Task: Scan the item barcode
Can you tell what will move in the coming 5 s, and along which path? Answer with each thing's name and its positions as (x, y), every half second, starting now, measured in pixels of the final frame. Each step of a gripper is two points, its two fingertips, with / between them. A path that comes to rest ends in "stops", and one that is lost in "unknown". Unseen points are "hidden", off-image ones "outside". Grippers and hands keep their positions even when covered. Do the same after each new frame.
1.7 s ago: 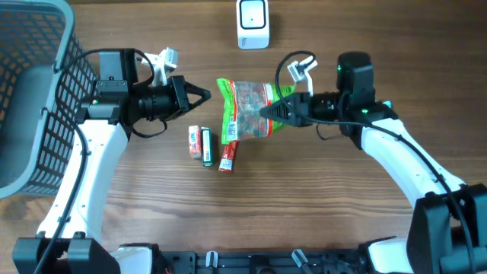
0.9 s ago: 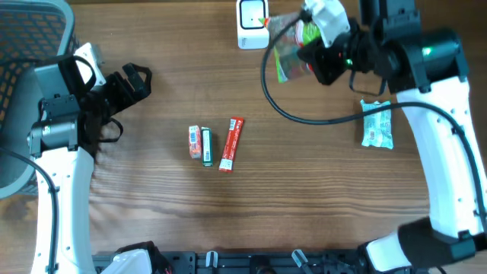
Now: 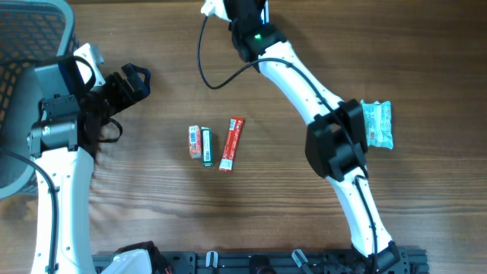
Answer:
green and clear snack bag: hidden hidden hidden hidden (321, 61) (322, 91) (323, 132) (325, 135) (340, 142) (348, 145) (348, 145)
light blue packet: (377, 124) (377, 124) (377, 124) (377, 124) (377, 124) (377, 124) (377, 124) (378, 125) hidden (387, 123) (387, 123)
robot's right gripper: outside outside (247, 1)/outside outside (294, 17)/(296, 15) (325, 110)/(327, 109) (325, 115)/(348, 102) (292, 105)/(309, 105) (315, 135)/(336, 133) (245, 126)/(260, 128) (221, 141)/(229, 141)

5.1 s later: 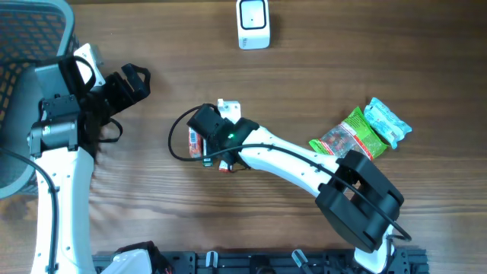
red stick sachet: (231, 144) (231, 144) (238, 142) (246, 140) (250, 140) hidden hidden hidden (253, 133) (255, 125) (258, 112)
robot's right gripper: (221, 141)/(229, 140) (226, 143)/(233, 142) (231, 145)/(236, 145) (262, 132)/(267, 129) (238, 149)/(258, 143) (241, 157)/(262, 147) (267, 151)/(287, 141) (270, 140)/(284, 130) (268, 134)/(278, 124) (273, 139)/(275, 137) (272, 127)/(273, 126)

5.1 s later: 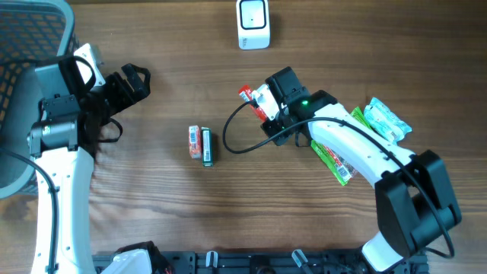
red stick sachet: (259, 109) hidden hidden (266, 2) (268, 12) (265, 21) (265, 31) (268, 28) (273, 21) hidden (326, 90)
robot's right gripper: (272, 126)/(273, 126) (286, 69)/(287, 68) (295, 18)/(296, 17) (279, 11)/(280, 10) (283, 27)/(283, 26) (276, 31)/(276, 30) (277, 40)/(277, 39) (279, 34)/(279, 33) (284, 30)/(285, 29) (328, 75)/(329, 75) (336, 131)/(337, 131)

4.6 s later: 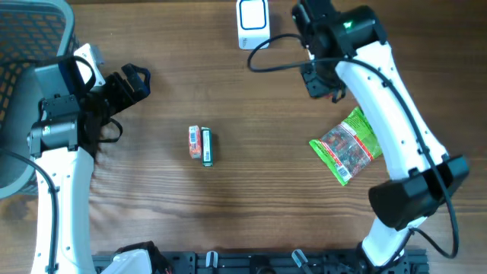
green and clear snack bag: (348, 145) (347, 146) (347, 147) (351, 151) (361, 157) stops
red stick sachet: (320, 75) (326, 92) (332, 109) (335, 120) stops
robot's right gripper: (329, 85)/(329, 84) (333, 135)/(340, 134) (304, 122)/(326, 122) (309, 138)/(326, 139) (263, 131)/(279, 129) (202, 152)/(220, 145) (194, 153)/(211, 147) (194, 157)/(211, 151) (199, 148)/(218, 141) stops

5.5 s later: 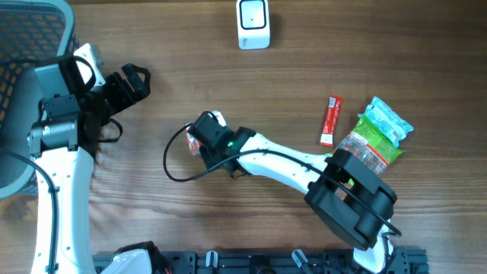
robot's right gripper: (211, 153)/(222, 148) (206, 149)/(221, 141) (209, 149)/(219, 143) (240, 136)/(248, 133) (241, 131)/(261, 128) (246, 120)/(259, 119) (247, 120)/(257, 117) (241, 118)/(256, 115) (267, 121)/(270, 121) (258, 142)/(258, 142) (225, 153)/(225, 153)

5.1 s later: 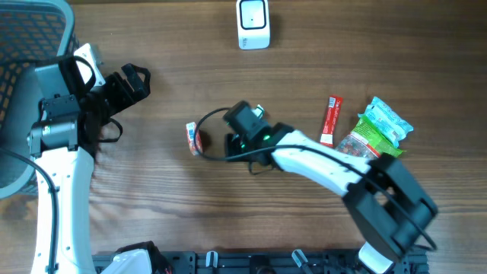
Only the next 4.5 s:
small dark green box: (252, 123) hidden (240, 128) (248, 123) (249, 123) (250, 120) (248, 118) (238, 116) (234, 119) (236, 124)
robot's right gripper: (232, 149)/(232, 149) (249, 140)/(249, 140) (227, 135)/(228, 135) (255, 130)/(265, 117) (252, 126)/(264, 106) (256, 129)/(263, 120) (253, 120)/(258, 114) (245, 114)/(250, 110) (233, 126)/(237, 125) (246, 122)/(264, 125)

